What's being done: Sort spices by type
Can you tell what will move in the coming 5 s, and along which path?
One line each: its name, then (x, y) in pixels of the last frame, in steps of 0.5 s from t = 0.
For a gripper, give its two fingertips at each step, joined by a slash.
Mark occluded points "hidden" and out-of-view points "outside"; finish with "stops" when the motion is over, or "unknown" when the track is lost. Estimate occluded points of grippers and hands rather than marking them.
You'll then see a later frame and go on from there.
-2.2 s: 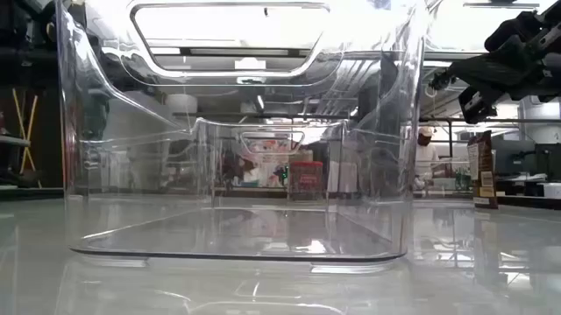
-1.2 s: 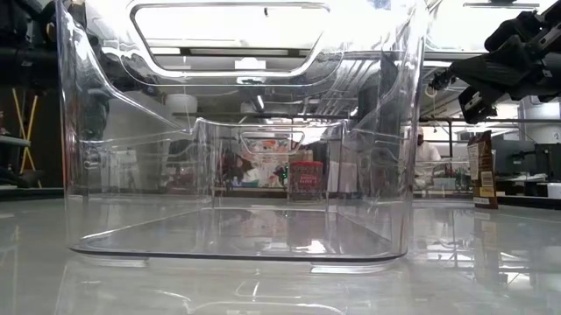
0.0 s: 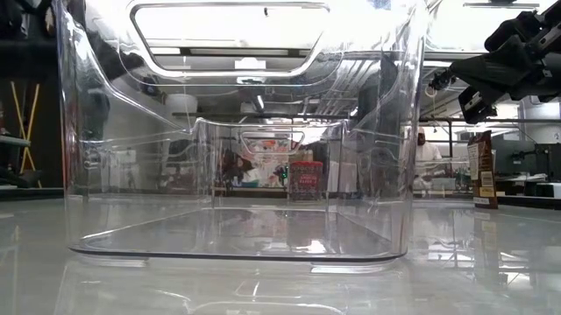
tan spice jar with gold lid: (301, 174) (301, 174) (301, 174) (301, 174) (301, 174) (301, 174) (301, 174) (295, 174) (271, 174) (248, 172) (245, 172)
robot's left gripper: (150, 60)/(150, 59) (184, 24)/(184, 8) outside (224, 6)/outside (269, 80)/(280, 64) (299, 130)/(311, 122) (306, 139)/(306, 139) (299, 152)/(299, 152) (266, 147)/(266, 147) (248, 131)/(248, 131) (249, 118)/(252, 116)
robot's right gripper: (452, 70)/(452, 70) (452, 70)/(452, 70) (449, 71)/(449, 72) (441, 13)/(440, 15) (365, 31)/(377, 53) outside/(373, 22) outside/(377, 25) outside/(376, 24) outside/(376, 24) stops

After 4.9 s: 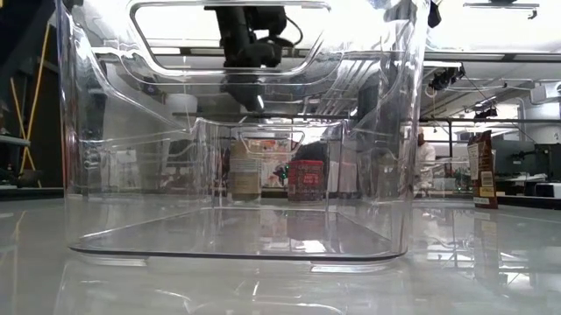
tan spice jar with gold lid: (245, 172) (245, 172) (245, 172) (245, 172) (245, 147) (207, 117) (142, 131) (129, 164) (128, 168) stops
robot's left gripper: (251, 112)/(253, 112) (241, 130)/(251, 124) (243, 135)/(253, 129) (241, 158)/(251, 156) (243, 156)/(250, 155) (202, 77)/(215, 75) (125, 118)/(146, 119) (115, 148)/(137, 153) (120, 147)/(147, 151) (147, 119)/(174, 113) (155, 140)/(156, 140)
robot's right gripper: outside/(375, 23) outside/(372, 23) (349, 9)/(363, 36) (349, 8)/(363, 36) (349, 9)/(363, 36) (350, 9)/(363, 36) (350, 10)/(363, 36) (349, 9)/(362, 36) (349, 9)/(362, 36) (349, 10)/(362, 36) (342, 23)/(357, 47)

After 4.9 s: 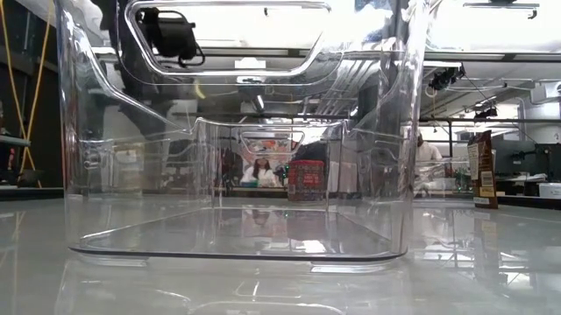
robot's left gripper: (154, 141)/(160, 141) (150, 153)/(150, 153) (138, 158)/(138, 158) (137, 155)/(137, 155) (176, 147)/(176, 147) (200, 149)/(200, 149) (202, 151)/(202, 151) (206, 119)/(206, 119) (213, 53)/(213, 53) (223, 43)/(223, 43) (225, 44)/(225, 44)
robot's right gripper: (344, 20)/(359, 44) (339, 24)/(354, 48) (338, 21)/(353, 46) (338, 21)/(353, 46) (338, 20)/(352, 46) (338, 20)/(352, 45) (337, 19)/(352, 45) (339, 1)/(351, 28) outside/(406, 36) outside outside

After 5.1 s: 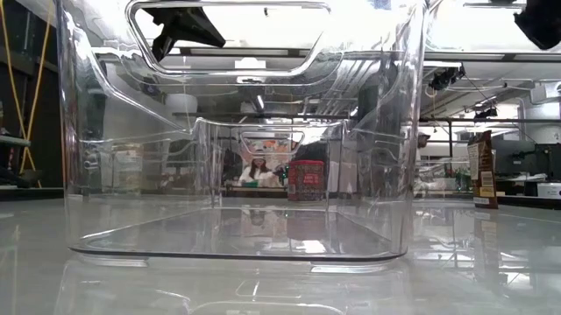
gold-lidded spice jar with barcode label: hidden (525, 167) (384, 166) (295, 167) (253, 169) (248, 169) (244, 169) (243, 169) (243, 169) (240, 150) (233, 101)
robot's left gripper: (225, 44)/(225, 44) (231, 31)/(231, 31) (235, 13)/(235, 13) (235, 11)/(235, 11) (235, 11)/(235, 11) (243, 3)/outside (265, 86)/(267, 75) (256, 129)/(258, 122) (250, 140)/(252, 133) (246, 160)/(249, 156) (248, 115)/(254, 108)
robot's right gripper: outside (533, 131)/(533, 131) (392, 139)/(392, 139) (300, 144)/(300, 144) (238, 115)/(238, 115) (312, 67)/(312, 67) (382, 25)/(382, 25) (381, 34)/(381, 34) (378, 44)/(378, 44) stops

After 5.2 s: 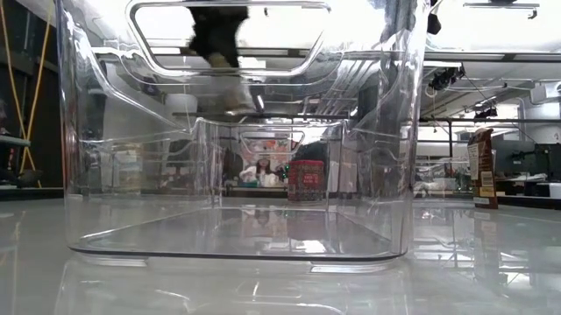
gold-lidded spice jar with barcode label: (231, 82) (197, 116) (163, 149) (155, 160) (154, 166) stops
robot's left gripper: (224, 76)/(234, 71) (163, 113)/(177, 113) (157, 146)/(174, 146) (147, 146)/(171, 147) (164, 130)/(189, 128) (170, 136)/(171, 136) (170, 152)/(170, 152) (164, 151)/(164, 151) (178, 135)/(178, 135) (228, 66)/(228, 66) (234, 60)/(234, 60)
robot's right gripper: (378, 44)/(378, 44) (378, 44)/(378, 44) (377, 43)/(377, 43) (376, 42)/(376, 42) (376, 43)/(376, 43) (376, 42)/(376, 42) (374, 41)/(374, 41) (374, 41)/(374, 41) (376, 42)/(376, 42) outside outside

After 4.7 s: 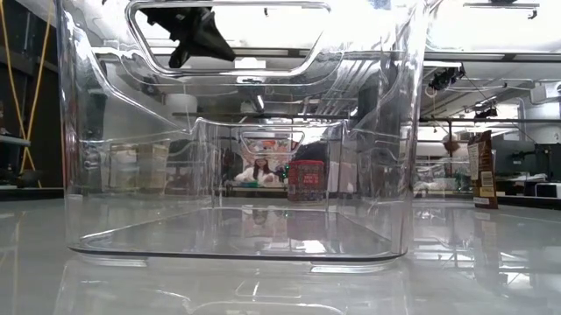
gold-lidded spice jar with dark label: hidden hidden hidden hidden hidden hidden hidden hidden hidden (270, 169) (245, 169)
robot's left gripper: (235, 58)/(235, 58) (234, 61)/(234, 61) (234, 61)/(234, 61) (235, 60)/(235, 60) (235, 59)/(235, 59) (235, 59)/(235, 59) (235, 59)/(235, 59) (235, 59)/(235, 59) (253, 5)/(253, 5) outside outside
robot's right gripper: outside outside outside outside outside outside outside (437, 139)/(437, 139) (344, 146)/(344, 146) (254, 134)/(254, 134) (301, 59)/(301, 59)

